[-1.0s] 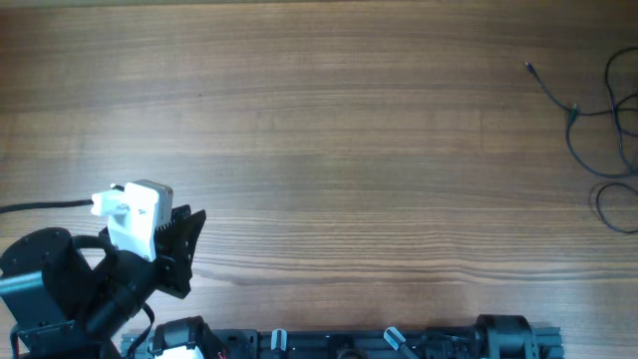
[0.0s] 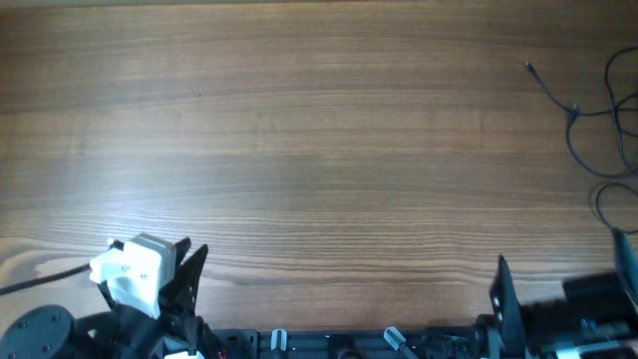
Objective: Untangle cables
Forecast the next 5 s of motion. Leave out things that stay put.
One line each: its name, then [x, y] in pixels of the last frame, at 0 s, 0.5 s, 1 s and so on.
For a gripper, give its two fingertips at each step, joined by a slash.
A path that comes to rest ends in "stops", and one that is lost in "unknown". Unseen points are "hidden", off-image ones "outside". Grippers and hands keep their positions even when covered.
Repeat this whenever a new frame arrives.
robot's left gripper: [192, 240]/[205, 246] [196, 253]/[208, 258] [196, 253]/[209, 258] [198, 261]/[210, 265] [212, 332]/[231, 340] [186, 330]/[253, 357] [200, 222]/[256, 256] [187, 194]/[247, 224] [183, 178]/[242, 201] [188, 177]/[244, 196] [201, 186]/[252, 204]
robot's right gripper: [506, 255]/[617, 230] [474, 189]/[541, 171] [453, 184]/[508, 174] [450, 188]/[502, 179] stops

